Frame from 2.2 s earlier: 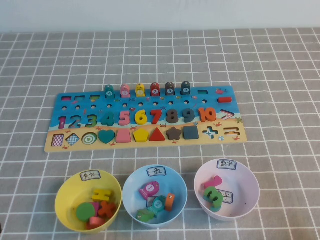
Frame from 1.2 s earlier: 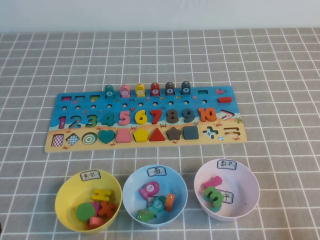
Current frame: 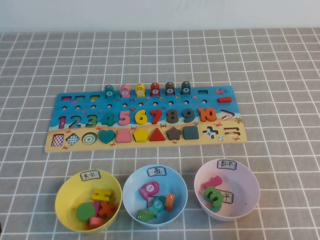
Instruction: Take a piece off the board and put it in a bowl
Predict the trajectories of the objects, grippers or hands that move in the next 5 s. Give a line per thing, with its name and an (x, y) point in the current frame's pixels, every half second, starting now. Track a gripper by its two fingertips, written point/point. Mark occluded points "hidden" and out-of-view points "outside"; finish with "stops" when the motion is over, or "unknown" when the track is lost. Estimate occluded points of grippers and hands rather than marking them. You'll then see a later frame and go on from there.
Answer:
robot's right gripper: outside (282, 132)/(282, 132) (227, 110)/(227, 110) (199, 102)/(213, 101) (202, 112)/(219, 111) (201, 111)/(219, 110) (201, 115)/(220, 113) (201, 115)/(219, 113) (198, 114)/(217, 111) (200, 113)/(218, 110) (201, 115)/(218, 112)

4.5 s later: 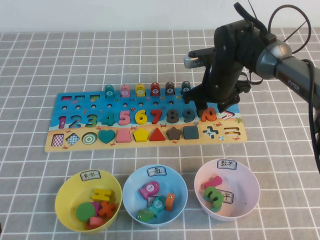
orange number 10 piece: (207, 115) (207, 115) (207, 115) (209, 112) (211, 103) (228, 101) (250, 145) (240, 182) (237, 197) (231, 205) (230, 206)
robot's right gripper: (200, 113)/(218, 110) (201, 115)/(218, 112) (202, 115)/(216, 112) (203, 112)/(216, 110) (204, 106)/(218, 104) (220, 94)/(236, 91) (244, 137)/(261, 134) (227, 181)/(243, 178) (227, 191)/(243, 188) (224, 193)/(244, 190) (229, 198)/(246, 195)

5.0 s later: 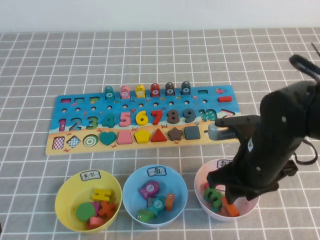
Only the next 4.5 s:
robot's right gripper: (229, 198)/(246, 195) (234, 181)/(236, 180) (274, 172)/(274, 172) outside outside outside outside outside stops

